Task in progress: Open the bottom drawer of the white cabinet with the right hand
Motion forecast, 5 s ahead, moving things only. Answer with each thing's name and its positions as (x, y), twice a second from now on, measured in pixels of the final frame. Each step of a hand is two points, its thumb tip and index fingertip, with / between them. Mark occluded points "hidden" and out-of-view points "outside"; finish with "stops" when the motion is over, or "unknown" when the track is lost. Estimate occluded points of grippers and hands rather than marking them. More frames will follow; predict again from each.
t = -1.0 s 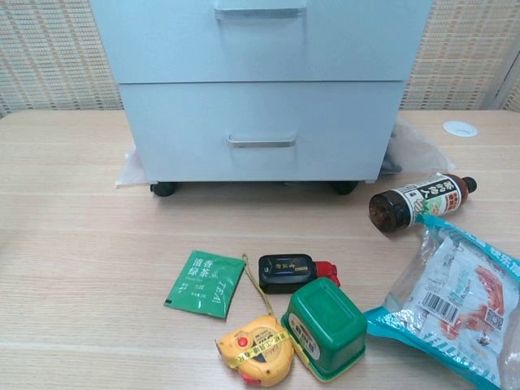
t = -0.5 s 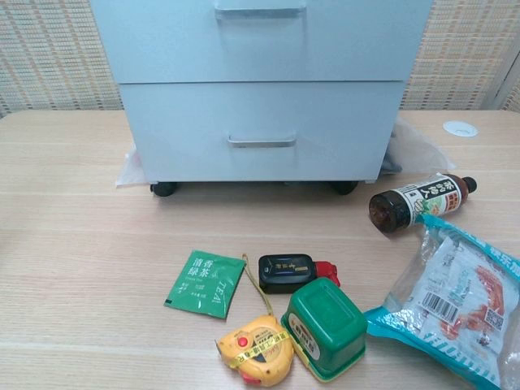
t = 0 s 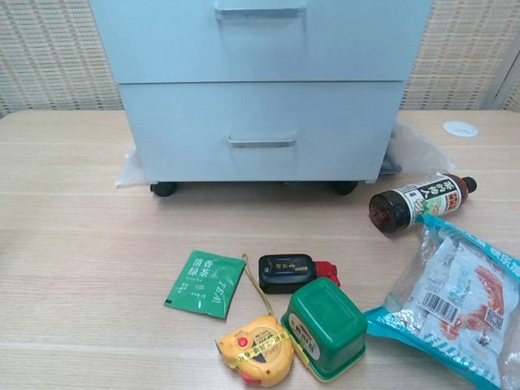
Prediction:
white drawer with metal handle: (262, 131) (262, 131) (262, 131) (262, 131) (262, 131) (262, 131) (262, 131) (262, 135) (262, 140) (262, 144) (262, 150)
right robot hand: outside (503, 159)/(445, 95) (419, 147)/(370, 107) (364, 150)/(319, 122) (333, 158)/(291, 131) (317, 160)/(277, 131) (311, 165)/(273, 139) (315, 174)/(275, 145) (322, 185)/(280, 155) (329, 195)/(284, 163) (331, 208)/(283, 173)

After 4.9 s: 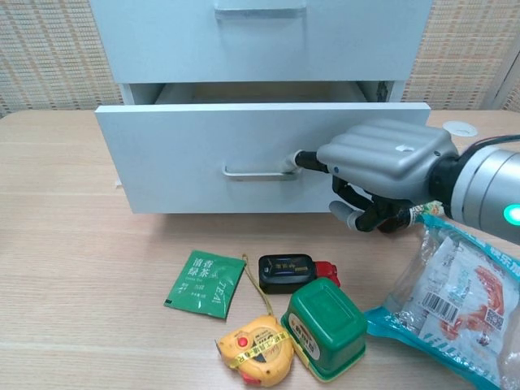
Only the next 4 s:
white drawer with metal handle: (262, 149) (262, 154) (262, 158) (262, 162) (263, 171) (263, 180) stops
right robot hand: (331, 206)/(284, 171) (331, 216)/(282, 181) (333, 224)/(282, 188) (334, 233)/(281, 196) (337, 252)/(279, 213) (340, 270)/(268, 227) (374, 211)/(288, 152) outside outside

